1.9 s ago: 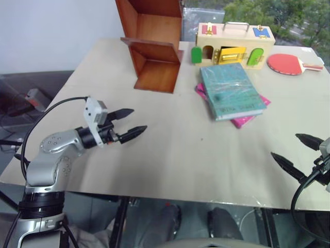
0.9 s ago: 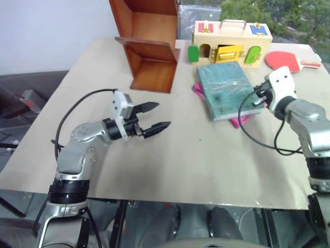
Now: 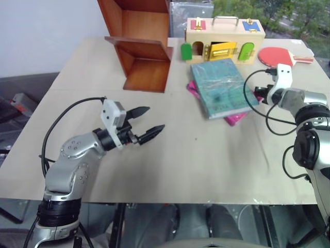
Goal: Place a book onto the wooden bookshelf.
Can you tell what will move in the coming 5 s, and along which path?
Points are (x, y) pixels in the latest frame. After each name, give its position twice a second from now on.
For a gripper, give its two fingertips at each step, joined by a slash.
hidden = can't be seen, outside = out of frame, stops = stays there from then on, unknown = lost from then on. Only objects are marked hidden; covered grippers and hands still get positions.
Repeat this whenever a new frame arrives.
teal book: (223, 88) (213, 89) (214, 93) (213, 93) (213, 93) (213, 92) (212, 91) (218, 89) (226, 91) (217, 90) (207, 89)
pink book: (224, 96) (217, 97) (219, 100) (219, 100) (218, 100) (217, 99) (216, 99) (214, 99) (219, 100) (211, 99) (208, 99)
left gripper: (150, 107)/(165, 125) (150, 107)/(164, 125) (150, 106)/(165, 123) (151, 104)/(166, 121) (152, 107)/(166, 124) (148, 110)/(161, 129) (144, 114)/(155, 134) (147, 108)/(158, 128) (152, 106)/(163, 125) (152, 107)/(164, 127) (150, 109)/(163, 128)
right gripper: (253, 92)/(255, 90) (244, 98)/(246, 96) (240, 103)/(242, 101) (220, 86)/(222, 84) (209, 112)/(211, 109) (195, 109)/(198, 106) (181, 106)/(184, 103) (199, 113)/(201, 111) (228, 75)/(231, 72) (237, 80)/(240, 78) (230, 87)/(233, 85)

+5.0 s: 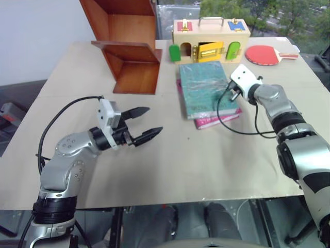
teal book: (207, 89) (203, 92) (201, 93) (205, 94) (208, 93) (211, 93) (212, 93) (217, 97) (220, 101) (222, 103) (224, 105)
pink book: (208, 99) (209, 99) (208, 99) (212, 99) (215, 99) (218, 99) (219, 99) (217, 98) (219, 99) (221, 99) (223, 100)
left gripper: (150, 109)/(163, 128) (150, 108)/(163, 127) (145, 112)/(157, 131) (133, 119)/(145, 136) (144, 114)/(155, 131) (168, 113)/(172, 120) (197, 106)/(194, 113) (204, 109)/(201, 114) (208, 111)/(205, 116) (211, 108)/(208, 114) (214, 104)/(211, 112)
right gripper: (230, 87)/(233, 85) (235, 76)/(238, 74) (221, 70)/(224, 67) (181, 112)/(185, 110) (187, 116)/(193, 111) (201, 127)/(217, 110) (211, 123)/(234, 103) (214, 121)/(239, 101) (220, 129)/(244, 109) (229, 140)/(253, 120) (238, 151)/(261, 131)

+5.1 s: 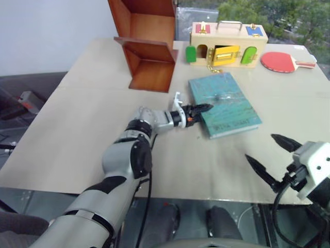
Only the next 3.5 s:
teal book: (224, 105) (238, 70) (255, 20) (162, 31) (144, 34) (147, 32) (144, 29) (139, 26)
left gripper: (213, 106)/(211, 112) (218, 79)/(215, 83) (221, 33)/(217, 32) (173, 37)/(172, 30) (157, 40)/(157, 30) (163, 24)/(166, 43) (183, 35)/(192, 45) (185, 34)/(199, 39)
right gripper: (245, 154)/(271, 134) (246, 144)/(274, 123) (246, 133)/(275, 112) (237, 113)/(266, 89) (236, 84)/(268, 57) (236, 90)/(265, 64) (240, 90)/(271, 65) (244, 89)/(278, 65)

